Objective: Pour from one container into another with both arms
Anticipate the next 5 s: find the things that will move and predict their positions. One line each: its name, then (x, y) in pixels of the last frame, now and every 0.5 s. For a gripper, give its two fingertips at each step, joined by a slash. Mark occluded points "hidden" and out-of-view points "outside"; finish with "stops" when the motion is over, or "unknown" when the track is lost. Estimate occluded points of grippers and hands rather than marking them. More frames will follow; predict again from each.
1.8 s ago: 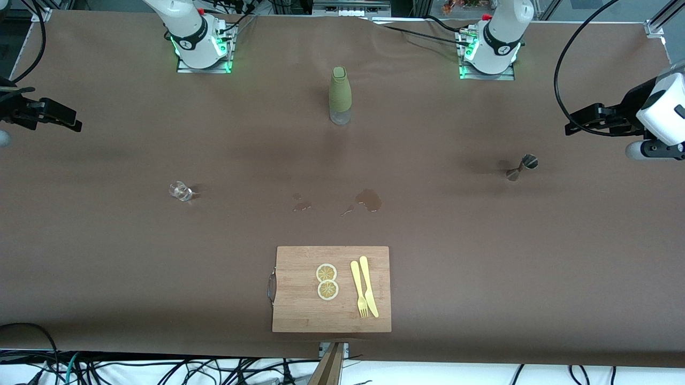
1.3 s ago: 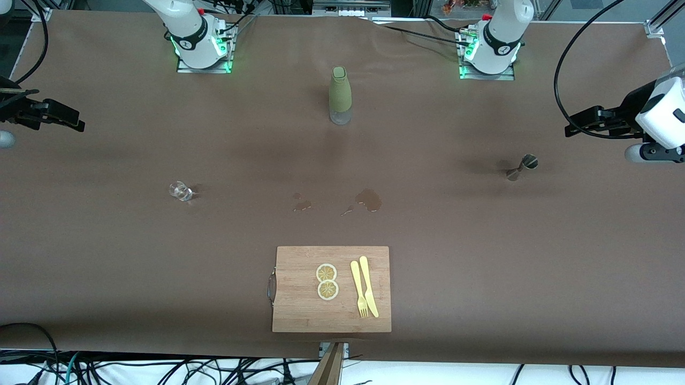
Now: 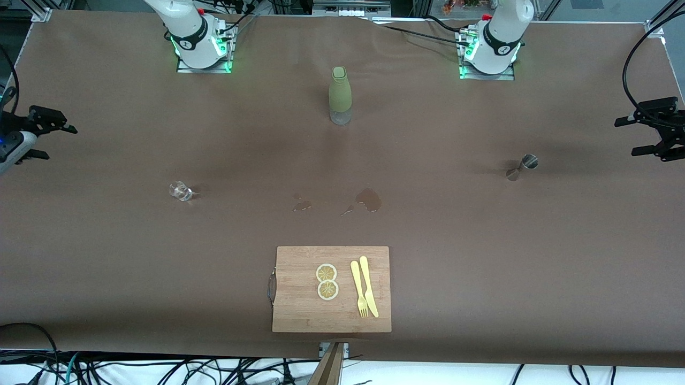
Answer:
small clear glass: (182, 192) (182, 192) (182, 192) (182, 192) (182, 192) (182, 192) (183, 193) (183, 195) (180, 200) (188, 202) (199, 204)
metal jigger: (522, 168) (522, 168) (522, 168) (522, 168) (522, 168) (522, 168) (522, 168) (522, 168) (522, 168) (509, 168) (492, 169)
robot's left gripper: (615, 124)/(631, 151) (606, 116)/(611, 149) (582, 119)/(589, 152) (561, 131)/(569, 159) (539, 137)/(546, 164) (525, 145)/(528, 172) (519, 151)/(521, 178) (519, 154)/(520, 177) (517, 155)/(519, 176) (515, 162)/(516, 169) (503, 163)/(503, 169)
robot's right gripper: (48, 156)/(74, 132) (95, 182)/(104, 154) (128, 201)/(133, 172) (164, 207)/(167, 180) (184, 208)/(187, 182) (190, 207)/(192, 183) (196, 202)/(197, 189) (198, 202)/(199, 192) (200, 208)/(201, 197) (202, 214)/(204, 202) (216, 215)/(219, 203)

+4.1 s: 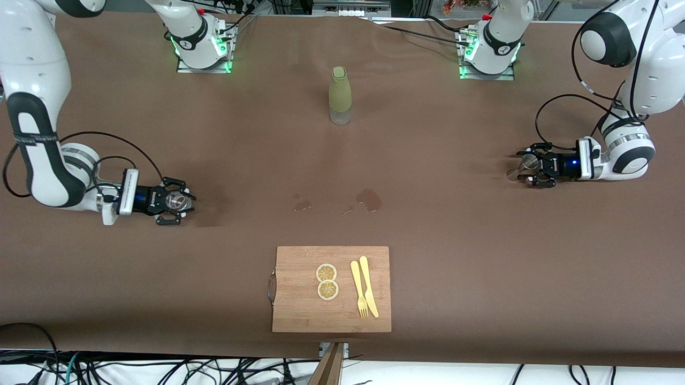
small clear glass: (180, 201) (190, 203) (201, 204) (227, 195) (261, 183) (282, 174) (286, 170) (286, 168) (286, 166) stops
metal jigger: (522, 168) (505, 168) (488, 169) (425, 182) (363, 187) (327, 183) (317, 181) (311, 180) stops
robot's left gripper: (517, 155)/(518, 176) (515, 162)/(516, 169) (493, 164)/(493, 170) (417, 180)/(416, 186) (356, 189)/(355, 195) (321, 179)/(321, 186) (310, 177)/(309, 183) (305, 178)/(304, 184) stops
robot's right gripper: (198, 210)/(199, 199) (205, 214)/(208, 202) (218, 216)/(221, 203) (247, 206)/(250, 194) (277, 195)/(280, 182) (296, 185)/(298, 173) (297, 182)/(297, 170) (293, 181)/(293, 169) (291, 177)/(291, 166) stops

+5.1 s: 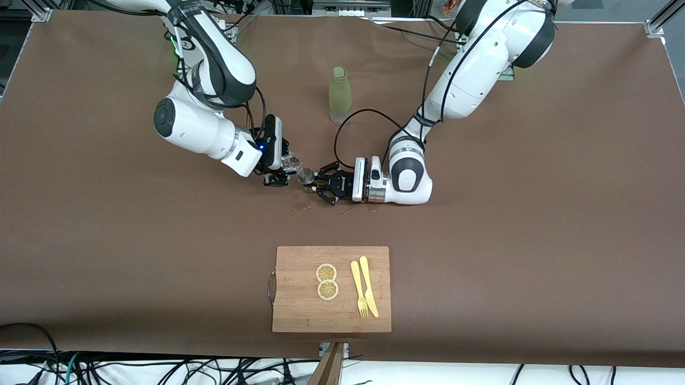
small clear glass: (291, 164) (290, 166) (287, 168) (259, 173) (213, 179) (185, 182) (185, 187) (192, 191) stops
metal jigger: (306, 180) (306, 180) (310, 184) (333, 190) (382, 188) (449, 181) (497, 174) (514, 173) stops
robot's left gripper: (304, 178)/(304, 185) (304, 179)/(303, 185) (306, 182)/(305, 188) (323, 191)/(322, 197) (375, 188)/(375, 195) (445, 181)/(445, 187) (501, 169)/(502, 175) (509, 172)/(510, 178) (508, 175)/(509, 181) (512, 170)/(513, 186) (549, 156)/(547, 184)
robot's right gripper: (295, 175)/(295, 164) (294, 177)/(295, 166) (301, 178)/(303, 166) (278, 185)/(280, 172) (227, 187)/(228, 174) (203, 191)/(203, 180) (204, 192)/(205, 181) (210, 199)/(210, 189) (205, 206)/(207, 185) (182, 210)/(185, 184) (150, 201)/(155, 173)

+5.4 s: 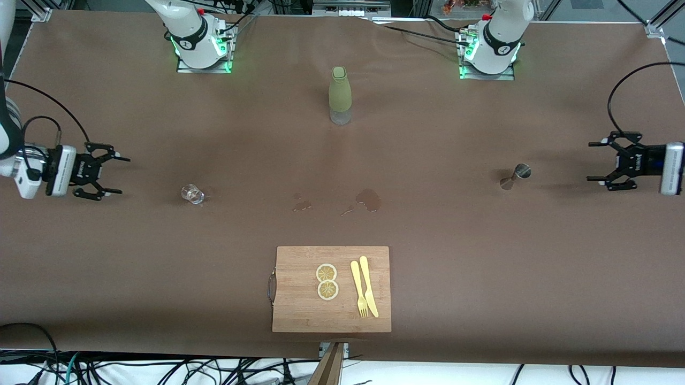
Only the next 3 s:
robot's left gripper: (588, 147)/(586, 178) (582, 150)/(589, 172) (591, 163)/(622, 182) (575, 167)/(610, 172) (593, 159)/(633, 162) (602, 153)/(643, 154) (584, 158)/(623, 159)
robot's right gripper: (122, 191)/(129, 161) (89, 174)/(107, 149) (56, 149)/(88, 136) (64, 144)/(101, 139) (33, 121)/(75, 120) (29, 128)/(71, 127) (31, 129)/(73, 129)

